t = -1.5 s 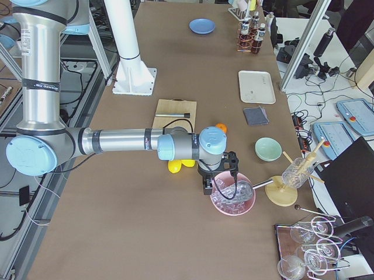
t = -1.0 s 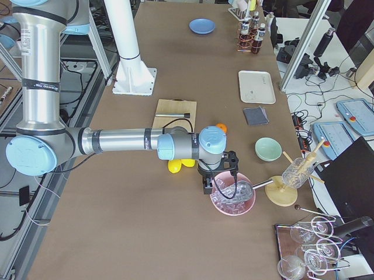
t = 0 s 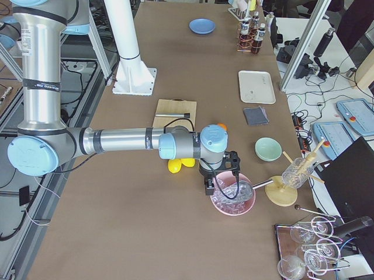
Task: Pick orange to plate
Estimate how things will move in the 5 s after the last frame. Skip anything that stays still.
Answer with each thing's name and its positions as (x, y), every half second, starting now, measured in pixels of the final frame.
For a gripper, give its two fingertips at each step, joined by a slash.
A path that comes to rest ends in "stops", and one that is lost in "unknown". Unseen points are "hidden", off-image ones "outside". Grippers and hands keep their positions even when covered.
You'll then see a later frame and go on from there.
robot's left gripper: outside/(206, 2) outside/(206, 2) outside/(205, 2) outside/(204, 2) outside/(203, 2) outside/(203, 3) (205, 3)/(203, 7) (209, 8)/(206, 13) (209, 13)/(206, 18) (208, 15)/(205, 20) (206, 18)/(204, 22)
robot's right gripper: (206, 171)/(208, 191) (205, 176)/(207, 196) (202, 180)/(203, 200) (196, 183)/(198, 204) (196, 183)/(197, 203) (198, 181)/(199, 201) (202, 178)/(205, 198) (204, 171)/(208, 190) (207, 160)/(212, 178) (210, 154)/(216, 171) (212, 154)/(219, 170)

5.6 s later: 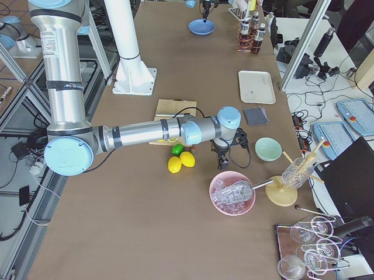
orange: hidden (220, 130) (220, 130) (220, 130) (220, 130) (218, 125) (213, 105) (208, 84) (201, 78) (200, 80) (200, 80)
blue plate: (202, 27) (207, 30) (208, 44) (207, 64) (206, 74) (204, 78) stops
robot's left gripper: (205, 22)/(204, 22) (210, 23)/(210, 24) (211, 35)/(211, 36) (207, 58)/(207, 58) (203, 67)/(203, 67) (201, 70)/(201, 71) (203, 66)/(204, 68) (214, 42)/(214, 45) (217, 33)/(217, 37) stops
robot's right gripper: (213, 152)/(219, 168) (217, 137)/(220, 153) (218, 120)/(219, 134) (222, 121)/(224, 134) (222, 121)/(225, 134) (220, 124)/(222, 136) (222, 113)/(224, 123) (210, 82)/(210, 91) (202, 74)/(201, 81) (201, 77)/(201, 84) (203, 75)/(202, 85)

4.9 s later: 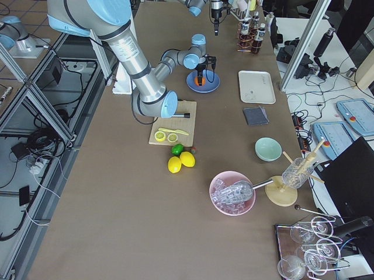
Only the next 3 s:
robot's left gripper: (217, 32)/(216, 36) (219, 23)/(219, 26) (218, 5)/(216, 8) outside/(209, 2) outside/(206, 1) outside/(207, 1) outside/(208, 0)
robot's right gripper: (201, 76)/(201, 85) (214, 81)/(214, 92) (221, 128)/(224, 143) (206, 170)/(212, 189) (204, 176)/(209, 196) stops

